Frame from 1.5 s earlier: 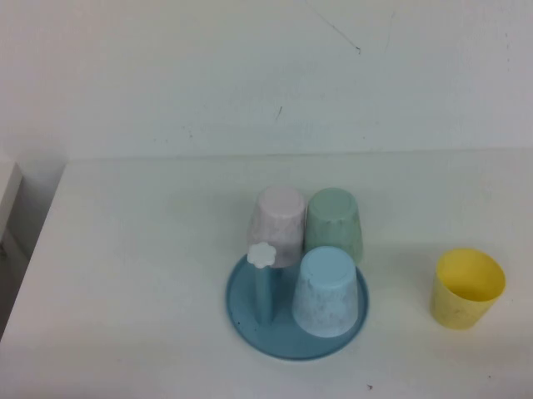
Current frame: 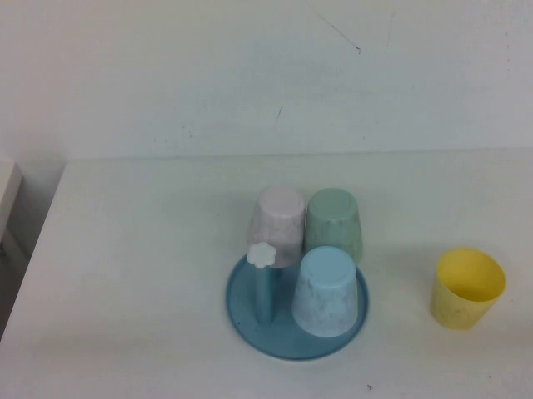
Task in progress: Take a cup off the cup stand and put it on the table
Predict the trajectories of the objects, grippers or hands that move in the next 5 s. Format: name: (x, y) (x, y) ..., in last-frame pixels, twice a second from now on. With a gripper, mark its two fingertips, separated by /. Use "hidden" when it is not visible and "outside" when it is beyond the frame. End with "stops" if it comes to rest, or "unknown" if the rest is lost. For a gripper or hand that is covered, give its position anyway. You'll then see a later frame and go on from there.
pink cup: (277, 227) (277, 227) (277, 227) (277, 227) (277, 227) (277, 227) (276, 227) (276, 224) (285, 175) (294, 126) (490, 52)
robot's left gripper: outside outside outside (42, 239)/(42, 239) (186, 208)/(186, 208) (262, 206)/(280, 215) (256, 188)/(299, 212) (260, 199)/(298, 225) (272, 204)/(301, 228) (274, 106)/(311, 131) (456, 13)/outside

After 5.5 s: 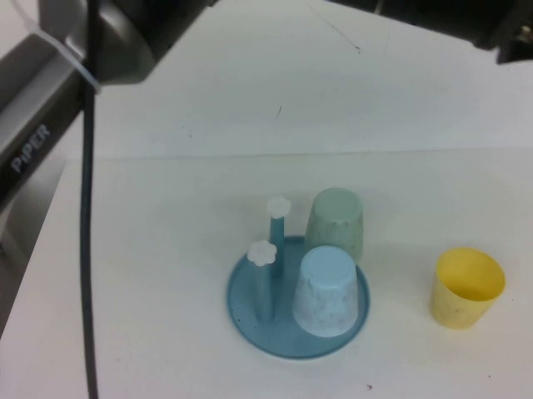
pink cup: hidden hidden hidden hidden (505, 185) (494, 195) (476, 214) (458, 232) (457, 236) (461, 236) (462, 236)
robot's left gripper: outside outside outside (372, 34)/(373, 34) (150, 225)/(151, 225) (64, 372)/(64, 372) (72, 365)/(72, 365) (78, 353)/(79, 354) (94, 240)/(95, 241) (9, 323)/(9, 324) outside
robot's right gripper: outside outside outside outside outside (466, 223)/(467, 222) (459, 240)/(464, 235) (452, 204)/(466, 191) (511, 91)/(512, 90) outside outside

